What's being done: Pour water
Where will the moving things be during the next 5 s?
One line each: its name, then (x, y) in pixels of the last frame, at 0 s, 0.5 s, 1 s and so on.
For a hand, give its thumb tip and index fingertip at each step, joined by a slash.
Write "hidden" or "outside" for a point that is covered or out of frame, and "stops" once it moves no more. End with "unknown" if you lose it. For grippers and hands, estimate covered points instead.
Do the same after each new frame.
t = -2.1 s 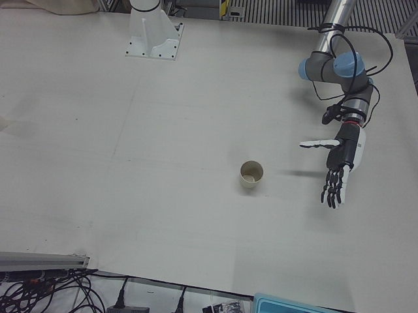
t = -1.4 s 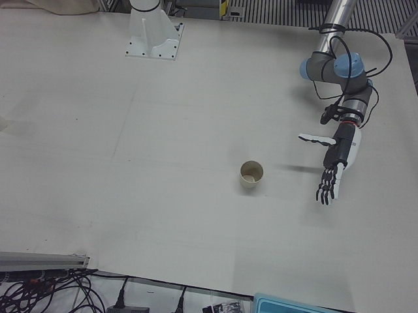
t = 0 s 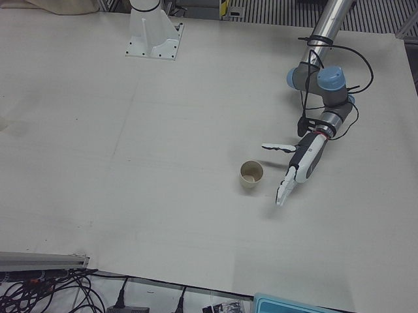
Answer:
right robot hand: (262, 146)/(278, 205) (255, 148)/(268, 204) (248, 149)/(258, 203) (241, 151)/(248, 202) (241, 155)/(245, 196) (242, 160)/(242, 190) (243, 164)/(239, 185) (248, 162)/(242, 182) (246, 162)/(241, 183) stops

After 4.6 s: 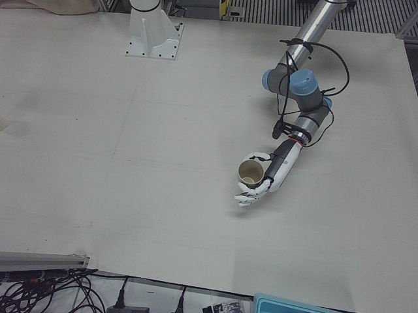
small beige cup: (251, 175) (251, 174) (252, 173) (253, 173) (256, 172) (259, 172) (262, 171) (264, 170) (267, 169) (270, 168) (275, 168)
right robot hand: (244, 160)/(238, 183) (244, 160)/(239, 183) (245, 159)/(239, 182) (245, 158)/(240, 182) (248, 158)/(243, 181) (250, 157)/(246, 181) (252, 157)/(249, 180) (255, 156)/(251, 180) (258, 155)/(254, 179) (260, 153)/(257, 178) (265, 153)/(263, 178)

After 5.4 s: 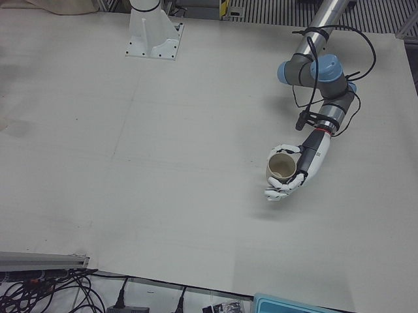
small beige cup: (281, 168) (281, 168) (281, 168) (281, 167) (283, 166) (285, 165) (286, 163) (288, 162) (290, 160) (293, 158) (296, 156)
right robot hand: (270, 153)/(269, 178) (270, 153)/(269, 178) (270, 153)/(270, 178) (270, 152)/(270, 177) (271, 151)/(271, 176) (273, 150)/(273, 174) (274, 148)/(274, 173) (276, 147)/(276, 171) (278, 145)/(278, 169) (281, 142)/(281, 167) (284, 140)/(283, 164)

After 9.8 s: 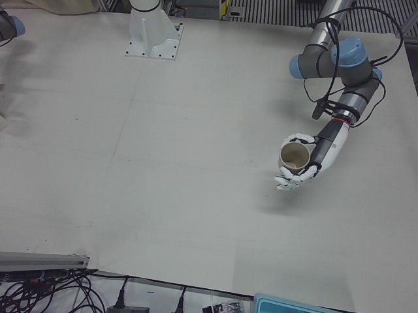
small beige cup: (294, 158) (294, 158) (295, 159) (295, 159) (295, 159) (295, 160) (296, 160) (295, 160) (294, 159) (285, 157) (256, 150)
large cream cup: (1, 123) (2, 123) (2, 122) (2, 122) (2, 122) (2, 121) (2, 119) (2, 115) (1, 110) (1, 106) hidden
right robot hand: (283, 142)/(281, 168) (284, 143)/(281, 168) (284, 143)/(282, 168) (284, 143)/(282, 168) (285, 143)/(282, 168) (285, 143)/(282, 169) (285, 143)/(283, 169) (285, 143)/(282, 168) (284, 143)/(281, 168) (276, 140)/(272, 165) (249, 134)/(241, 158)

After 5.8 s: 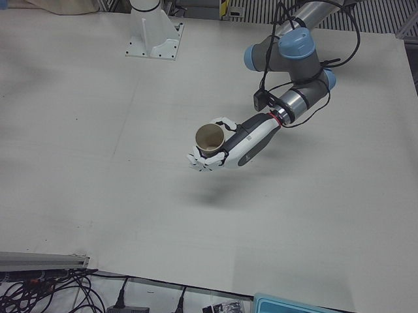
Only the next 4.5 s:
small beige cup: (210, 141) (162, 123) (113, 105) (73, 90) (70, 92) (72, 112) (82, 110) (94, 104) (92, 94) (84, 82)
large cream cup: hidden hidden hidden (27, 65) (9, 37) hidden hidden hidden hidden hidden
right robot hand: (208, 125)/(195, 147) (162, 108)/(146, 130) (115, 91)/(98, 112) (76, 76)/(57, 97) (74, 78)/(53, 97) (75, 98)/(54, 118) (86, 95)/(64, 116) (98, 89)/(76, 110) (96, 80)/(74, 99) (88, 70)/(66, 87)
left robot hand: outside outside outside (59, 67)/(22, 71) (40, 44)/(0, 46) outside outside outside outside outside

